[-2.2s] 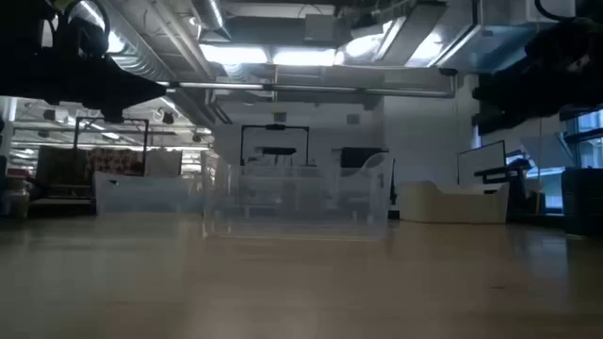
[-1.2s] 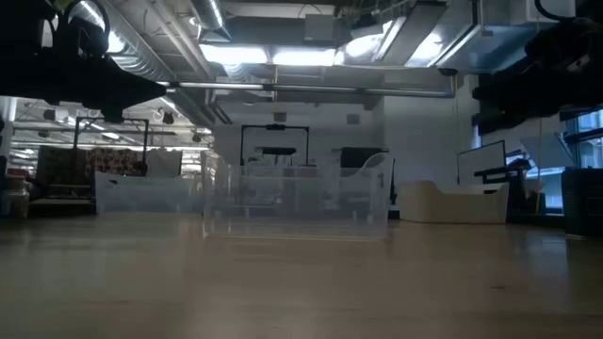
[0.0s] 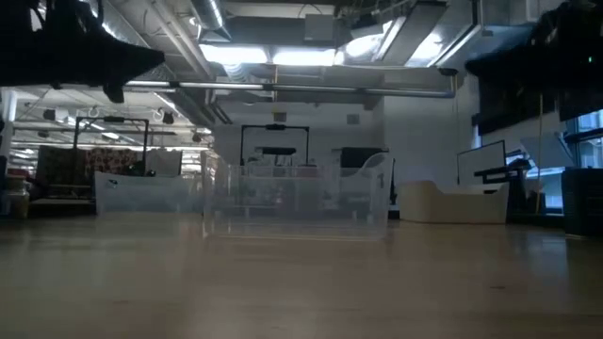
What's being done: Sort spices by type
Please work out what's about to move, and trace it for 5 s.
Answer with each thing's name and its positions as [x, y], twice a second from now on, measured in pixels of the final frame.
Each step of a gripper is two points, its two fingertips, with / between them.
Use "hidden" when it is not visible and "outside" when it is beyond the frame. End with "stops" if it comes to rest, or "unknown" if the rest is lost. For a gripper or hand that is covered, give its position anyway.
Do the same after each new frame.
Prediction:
tall jar of brown spice: [313, 188] [313, 188] [313, 188] [313, 188] [313, 188] [313, 188] [313, 188] [318, 182] [340, 155] [382, 150] [432, 167]
robot's left gripper: [164, 57]/[163, 57] [165, 63]/[165, 63] [165, 68]/[165, 68] [165, 68]/[165, 68] [165, 69]/[165, 69] [165, 70]/[165, 69] [166, 70]/[166, 70] [166, 70]/[166, 70] [167, 78]/[167, 78] stops
robot's right gripper: [463, 67]/[463, 67] [424, 80]/[424, 80] [362, 105]/[362, 105] [320, 146]/[328, 150] [307, 153]/[321, 155] [296, 156]/[312, 156] [297, 177]/[313, 176] [303, 172]/[315, 170] [326, 135]/[337, 134] [377, 125]/[389, 117] [416, 155]/[434, 149]

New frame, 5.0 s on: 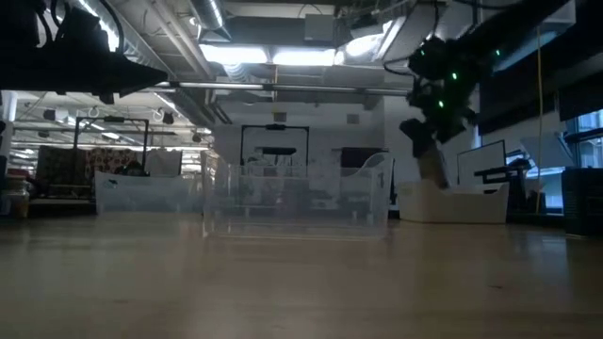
tall jar of brown spice: [432, 167] [452, 187] [460, 192] stops
robot's left gripper: [167, 78]/[167, 78] [167, 78]/[167, 78] [167, 78]/[167, 78] [166, 80]/[167, 77] [164, 87]/[169, 80] [187, 93]/[198, 85] [245, 108]/[254, 104] [284, 128]/[291, 131] [295, 159]/[299, 160] [295, 180]/[298, 181] [295, 182]/[298, 183]
robot's right gripper: [416, 155]/[434, 149] [438, 175]/[458, 168] [439, 180]/[464, 171] [437, 165]/[460, 154] [390, 141]/[409, 138] [360, 130]/[376, 133] [353, 139]/[366, 142] [355, 145]/[368, 149] stops

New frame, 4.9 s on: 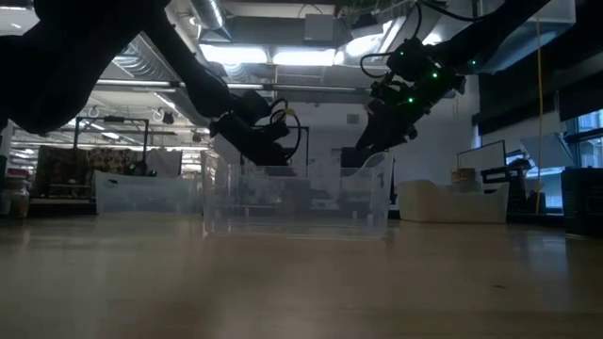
dark spice tin: [296, 195] [296, 195] [297, 172] [269, 148] [220, 133] [190, 153] [184, 171] [183, 186] [182, 192] stops
robot's left gripper: [295, 182]/[298, 182] [293, 186]/[296, 186] [294, 170]/[297, 170] [269, 118]/[273, 117] [215, 112]/[222, 112] [184, 140]/[193, 141] [175, 168]/[186, 169] [177, 179]/[187, 180] [179, 178]/[194, 180] [188, 136]/[204, 137] [236, 126]/[250, 123]

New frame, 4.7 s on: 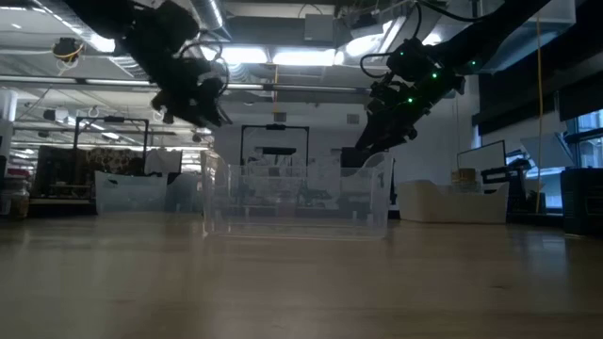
small glass jar of orange spice: [285, 201] [285, 201] [285, 201] [285, 201] [285, 201] [284, 197] [283, 168] [282, 119] [284, 113] [274, 191] [269, 194]
robot's left gripper: [206, 125]/[222, 124] [257, 135]/[269, 129] [282, 161]/[292, 159] [285, 186]/[295, 185] [284, 199]/[293, 200] [288, 199]/[293, 199] [284, 160]/[288, 160] [291, 108]/[292, 103] [295, 109]/[294, 101] [283, 181]/[287, 182] [281, 194]/[286, 196]
robot's right gripper: [357, 148]/[371, 152] [357, 148]/[371, 152] [357, 148]/[370, 152] [357, 148]/[370, 152] [354, 156]/[368, 160] [353, 160]/[366, 162] stops

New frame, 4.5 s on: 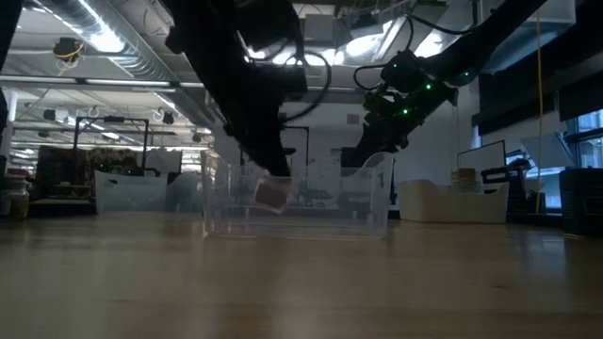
small glass jar of orange spice: [274, 191] [269, 194] [264, 197] [259, 200] stops
robot's left gripper: [283, 181]/[287, 182] [281, 194]/[286, 196] [278, 199]/[283, 199] [282, 153]/[287, 148] [231, 121]/[236, 115] [200, 143]/[200, 142] [231, 139]/[235, 138] [234, 141]/[239, 139] [236, 139]/[242, 135] stops
robot's right gripper: [352, 159]/[363, 162] [352, 159]/[363, 162] [352, 160]/[364, 162] [352, 159]/[363, 162] [352, 159]/[363, 162] [353, 157]/[363, 161] [401, 131]/[403, 133] [492, 135]/[481, 140] [560, 137]/[542, 140] [597, 172]/[573, 168] outside/[574, 184]

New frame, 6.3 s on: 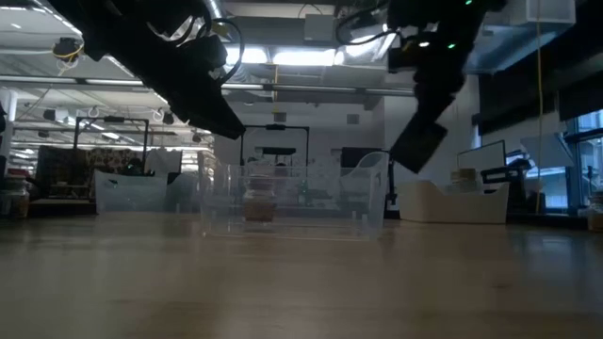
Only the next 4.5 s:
black rectangular spice container: [418, 144] [390, 165] [361, 186] [344, 197] stops
robot's left gripper: [238, 136]/[244, 133] [238, 136]/[244, 133] [239, 135]/[245, 132] [241, 133]/[247, 129] [249, 121]/[256, 116] [267, 123]/[275, 119] [310, 149]/[319, 146] [340, 167]/[346, 165] [337, 190]/[341, 191] [336, 167]/[339, 168]
robot's right gripper: [414, 138]/[414, 137] [354, 152]/[354, 150] [349, 190]/[349, 188] [341, 190]/[341, 188] [383, 128]/[379, 133] [399, 135]/[399, 139] [406, 170]/[409, 172] [400, 167]/[403, 168] stops

